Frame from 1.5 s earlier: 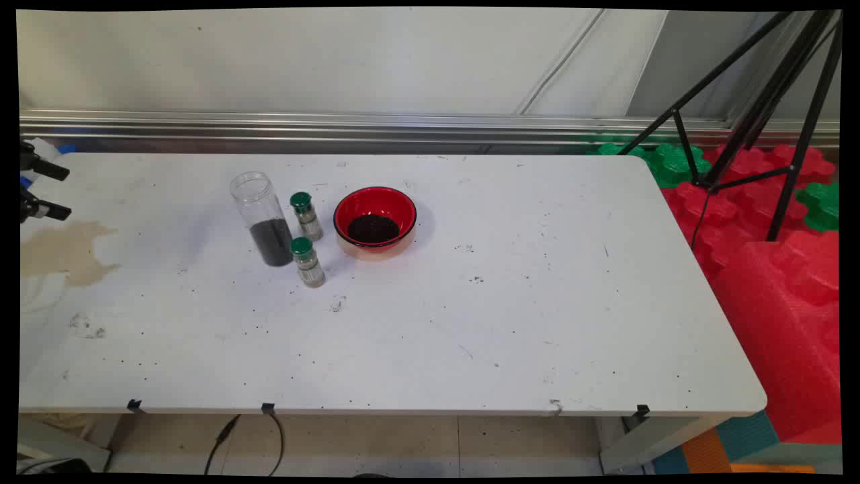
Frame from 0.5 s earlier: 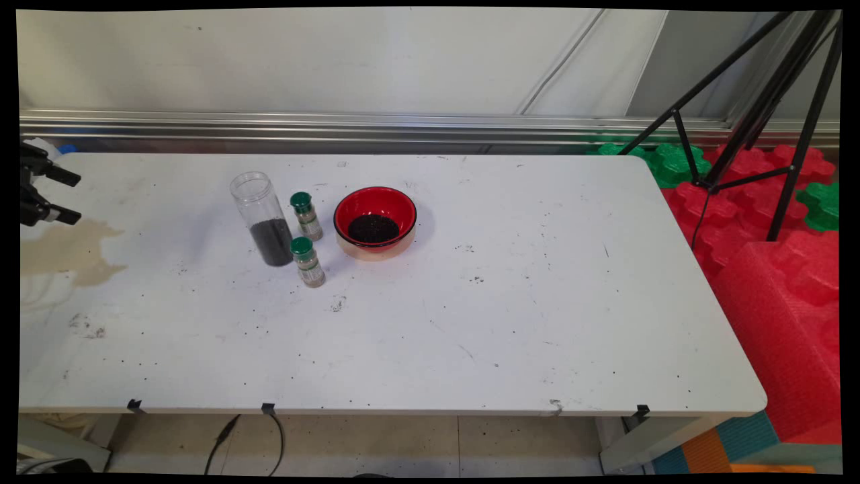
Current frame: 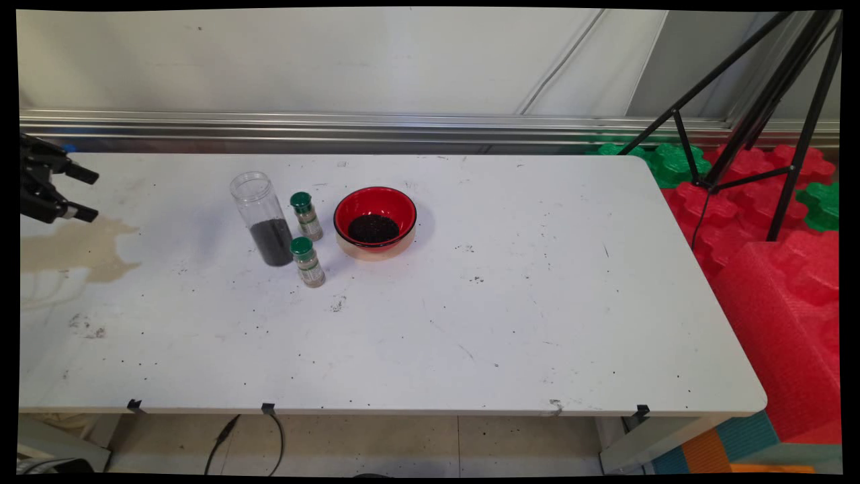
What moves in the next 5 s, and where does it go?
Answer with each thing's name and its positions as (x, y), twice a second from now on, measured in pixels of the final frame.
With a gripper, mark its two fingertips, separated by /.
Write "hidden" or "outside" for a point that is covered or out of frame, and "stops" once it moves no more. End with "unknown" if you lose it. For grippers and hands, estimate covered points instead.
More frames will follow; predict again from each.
black two-finger gripper: (95, 216)/(97, 179) (119, 221)/(124, 183) (142, 227)/(151, 186) (176, 233)/(187, 192) (210, 239)/(222, 198) (234, 241)/(246, 199) (251, 242)/(263, 200) (261, 236)/(271, 197) (268, 229)/(276, 193) (273, 220)/(279, 192) (271, 213)/(277, 188)

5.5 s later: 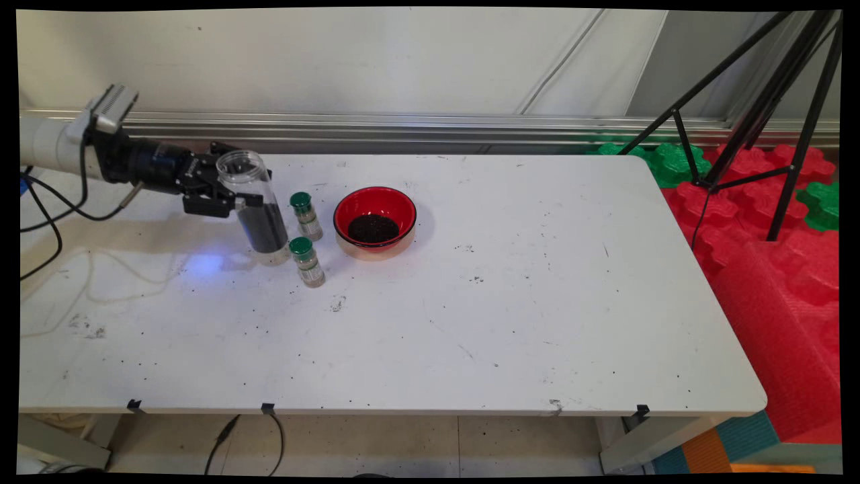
clear bottle of black seeds: (253, 202) (241, 175) (238, 138) (247, 106) (261, 85) (279, 76) (300, 74) (320, 80) (338, 88) (351, 94) (359, 102)
black two-finger gripper: (261, 200)/(269, 175) (249, 173)/(257, 146) (247, 134)/(255, 106) (259, 102)/(266, 74) (273, 82)/(278, 54) (290, 79)/(296, 49) (308, 82)/(315, 50) (327, 92)/(335, 59) (346, 104)/(356, 71) (361, 114)/(372, 81) (369, 124)/(380, 92)

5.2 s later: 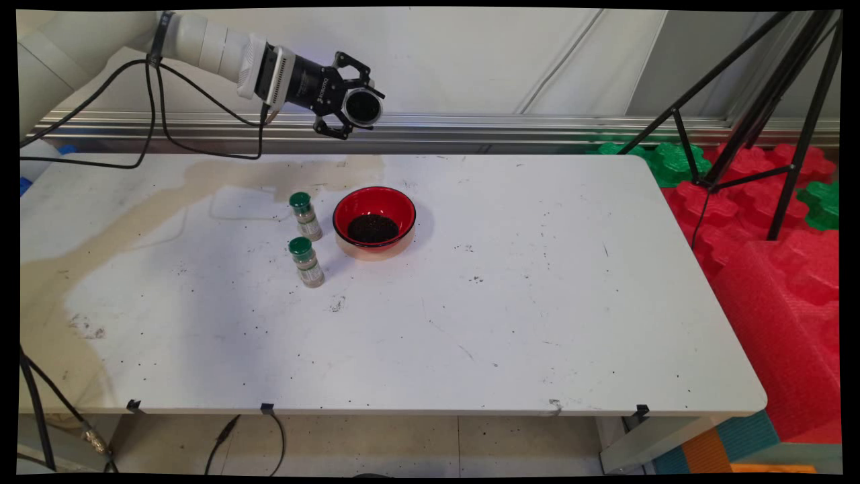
clear bottle of black seeds: (361, 106) (366, 119) (369, 127) (370, 128) (372, 128) (374, 127) (375, 125) (377, 123) (379, 118) (381, 112) (382, 106)
black two-finger gripper: (371, 128)/(383, 97) (376, 135)/(388, 110) (380, 141)/(392, 121) (380, 143)/(392, 127) (380, 144)/(393, 131) (380, 143)/(394, 133) (380, 141)/(394, 134) (382, 139)/(396, 134) (383, 133)/(397, 131) (383, 125)/(398, 127) (383, 116)/(397, 123)

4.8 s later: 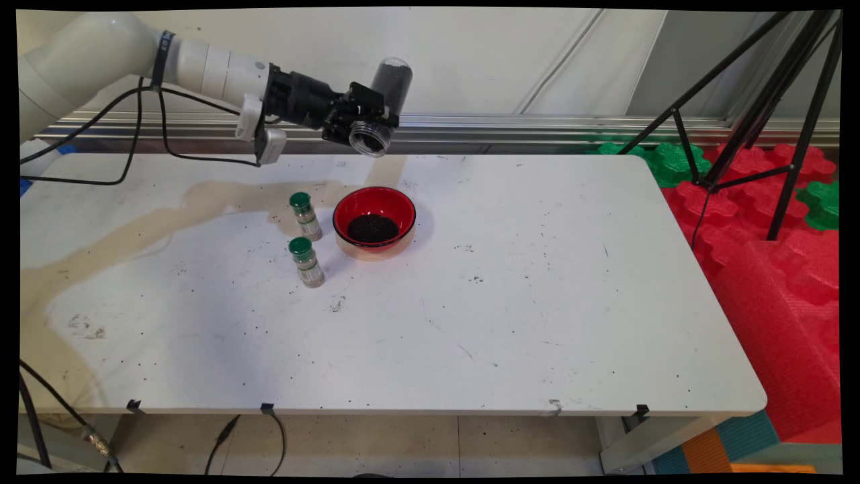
clear bottle of black seeds: (382, 108) (382, 103) (381, 100) (380, 98) (379, 98) (378, 98) (376, 99) (373, 100) (370, 101) (366, 104) (362, 103)
black two-finger gripper: (383, 118)/(398, 124) (383, 112)/(396, 121) (381, 109)/(395, 120) (380, 107)/(393, 120) (377, 107)/(391, 120) (375, 106)/(389, 121) (373, 107)/(387, 121) (371, 109)/(385, 121) (370, 110)/(383, 121) (366, 113)/(381, 120) (363, 113)/(379, 115)

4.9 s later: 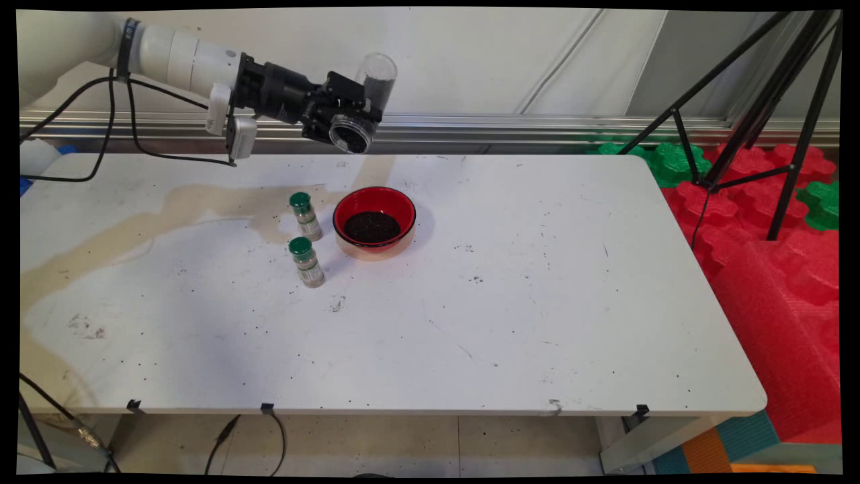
clear bottle of black seeds: (364, 104) (357, 101) (346, 101) (341, 94) (340, 91) (334, 87) (326, 84) (310, 83) (289, 90) (267, 107) (250, 138)
black two-finger gripper: (364, 113)/(380, 118) (362, 114)/(376, 104) (358, 120)/(372, 93) (356, 118)/(367, 81) (353, 107)/(362, 71) (348, 93)/(355, 63) (341, 79)/(345, 55) (325, 73)/(328, 53) (302, 78)/(306, 59) (278, 96)/(284, 75) (259, 127)/(267, 107)

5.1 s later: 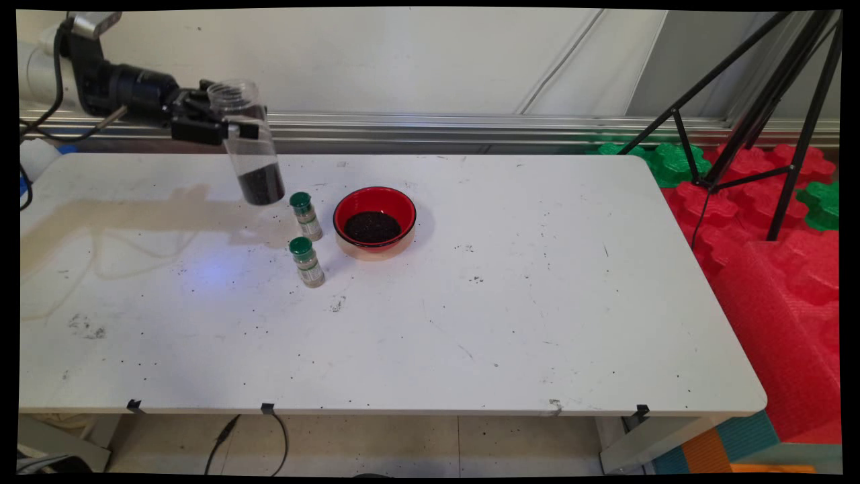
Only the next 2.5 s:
clear bottle of black seeds: (247, 142) (240, 171) (242, 193) (251, 209) (259, 219) (263, 223)
black two-finger gripper: (257, 132)/(265, 112) (249, 163)/(255, 141) (253, 187)/(258, 163) (261, 204)/(267, 180) (271, 215)/(275, 191) (274, 221)/(279, 195)

